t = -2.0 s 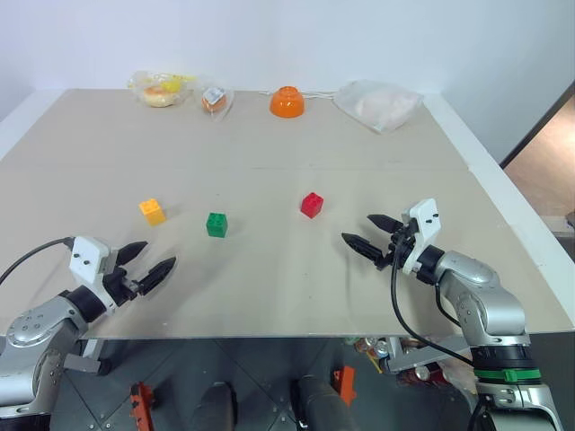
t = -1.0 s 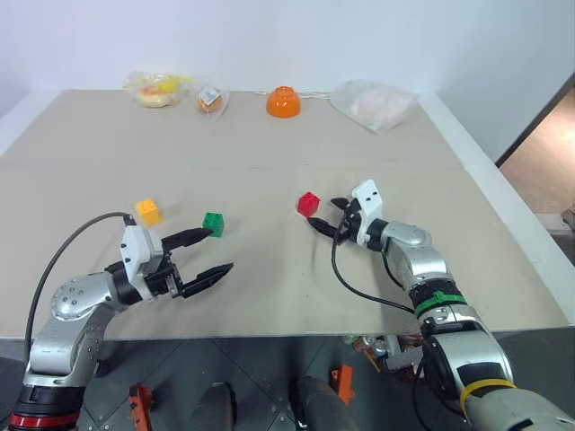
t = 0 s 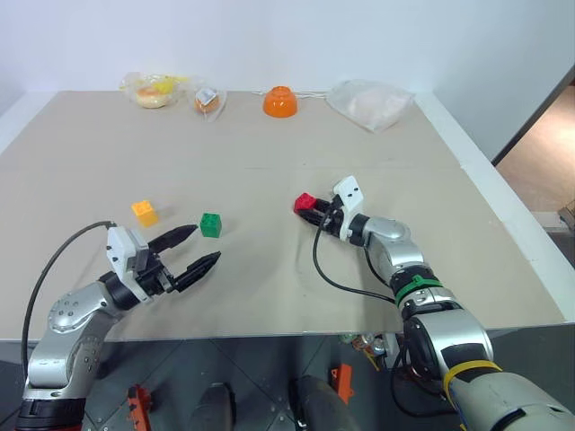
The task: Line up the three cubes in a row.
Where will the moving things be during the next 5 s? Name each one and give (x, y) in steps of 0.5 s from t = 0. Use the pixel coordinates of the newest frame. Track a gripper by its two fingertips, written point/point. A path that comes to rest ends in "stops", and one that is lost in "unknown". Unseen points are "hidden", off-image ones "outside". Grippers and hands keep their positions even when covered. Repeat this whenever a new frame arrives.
red cube block: (305, 204) (316, 211) (317, 240) (314, 252) (307, 256) stops
left gripper: (198, 226)/(221, 252) (189, 240)/(211, 264) (194, 253)/(210, 282) (200, 248)/(212, 282) (200, 247)/(211, 280) (195, 246)/(209, 277) (187, 241)/(206, 264) (180, 235)/(204, 251) (193, 219)/(219, 231) (199, 219)/(223, 224) (203, 215)/(225, 219)
right gripper: (308, 199)/(295, 211) (316, 205)/(309, 218) (316, 231)/(313, 249) (314, 242)/(311, 261) (306, 246)/(304, 266) (307, 241)/(306, 264) (313, 208)/(310, 239) (318, 174)/(315, 215) (314, 189)/(309, 227) stops

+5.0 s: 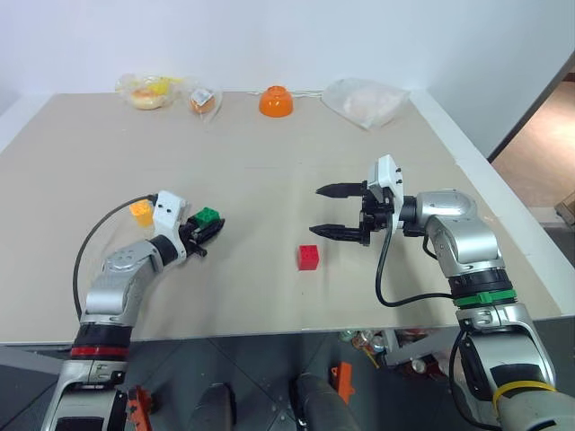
green cube block: (207, 220) (233, 231) (255, 244) (266, 254) (264, 259) (261, 261) (262, 261) (267, 260) stops
left gripper: (203, 215)/(225, 219) (237, 227)/(250, 238) (266, 239)/(270, 255) (279, 249)/(281, 266) (276, 251)/(278, 272) (254, 245)/(259, 278) (180, 247)/(193, 273) (109, 245)/(142, 244) (133, 225)/(167, 224) (134, 222)/(167, 220) (139, 217)/(172, 215)
right gripper: (316, 191)/(309, 228) (326, 197)/(320, 234) (339, 205)/(333, 239) (343, 207)/(337, 240) (342, 205)/(336, 239) (341, 203)/(334, 237) (332, 198)/(327, 234) (307, 194)/(302, 232) (301, 194)/(296, 233) (296, 189)/(291, 229) (284, 182)/(278, 221)

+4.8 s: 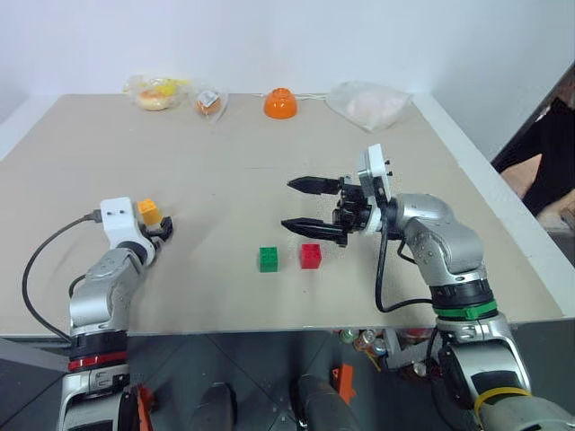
yellow cube block: (149, 212) (155, 209) (155, 208) (161, 202) (181, 249) (199, 249) (217, 250) (227, 258) (224, 263) (214, 263) (221, 264)
left gripper: (137, 219)/(170, 216) (144, 214)/(176, 213) (147, 211)/(177, 210) (152, 206)/(172, 205) (186, 243)/(194, 260) (205, 244)/(211, 262) (225, 244)/(227, 263) (234, 252)/(237, 271) (230, 257)/(233, 276) (220, 256)/(222, 277) (227, 253)/(229, 278)
right gripper: (287, 183)/(281, 223) (281, 181)/(274, 219) (282, 184)/(274, 223) (285, 189)/(277, 225) (303, 217)/(301, 257) (316, 217)/(313, 256) (330, 217)/(325, 256) stops

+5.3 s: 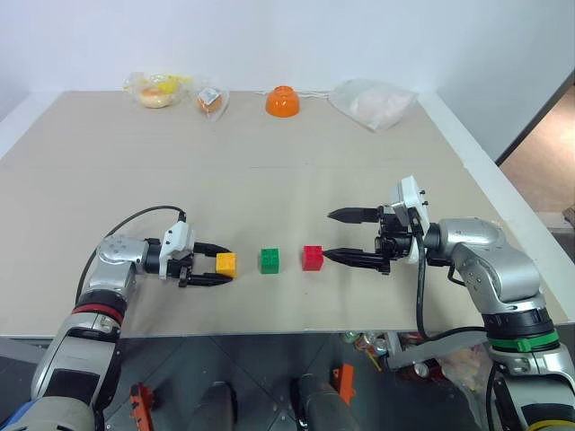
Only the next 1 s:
left gripper: (232, 251)/(233, 279) (213, 247)/(215, 281) (160, 242)/(172, 273)

